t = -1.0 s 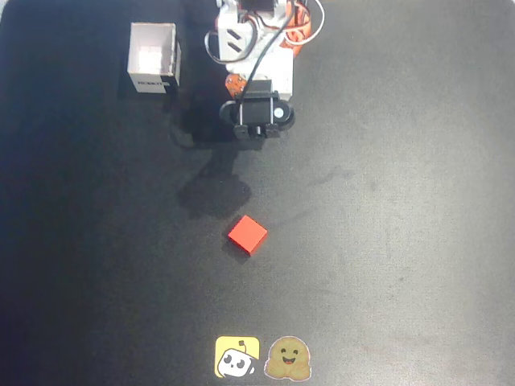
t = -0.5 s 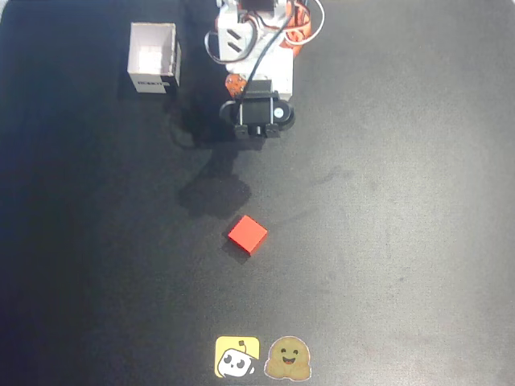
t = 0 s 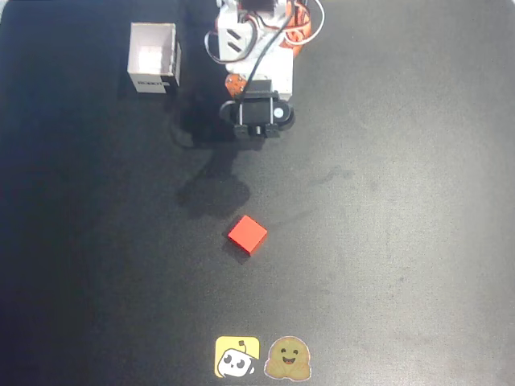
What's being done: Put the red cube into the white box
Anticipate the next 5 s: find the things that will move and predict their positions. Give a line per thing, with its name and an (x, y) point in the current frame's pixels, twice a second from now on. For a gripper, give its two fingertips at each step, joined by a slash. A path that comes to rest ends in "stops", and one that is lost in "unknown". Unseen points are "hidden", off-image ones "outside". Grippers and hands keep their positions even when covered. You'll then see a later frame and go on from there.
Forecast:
red cube: (247, 235) (247, 235) (247, 235) (247, 235) hidden (247, 235) (247, 235) (247, 235) (248, 235) (251, 234) (227, 205)
gripper: (263, 131)/(263, 131) (255, 138)/(254, 138) (251, 186)/(250, 186) (264, 216)/(264, 216) (248, 226)/(248, 226) (255, 237)/(245, 241) (264, 236)/(236, 253) (267, 222)/(241, 239) (266, 229)/(241, 244) (266, 234)/(248, 244) (254, 226)/(239, 230)

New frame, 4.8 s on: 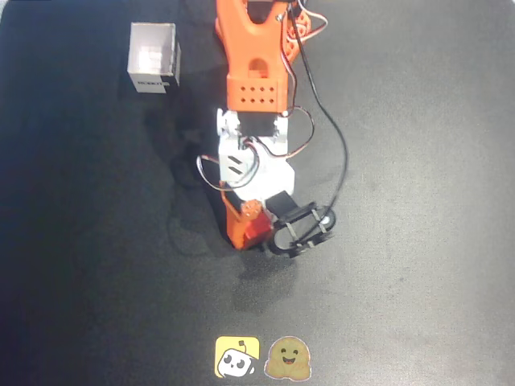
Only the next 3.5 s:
red cube: (254, 228) (186, 169) (142, 97) (148, 43) (150, 57) (150, 64) stops
gripper: (264, 233)/(251, 239) (195, 199)/(179, 194) (134, 113)/(130, 99) (140, 55)/(141, 41) (135, 52)/(136, 19) (134, 104)/(134, 103) (248, 164)/(248, 164) (260, 137)/(259, 137)

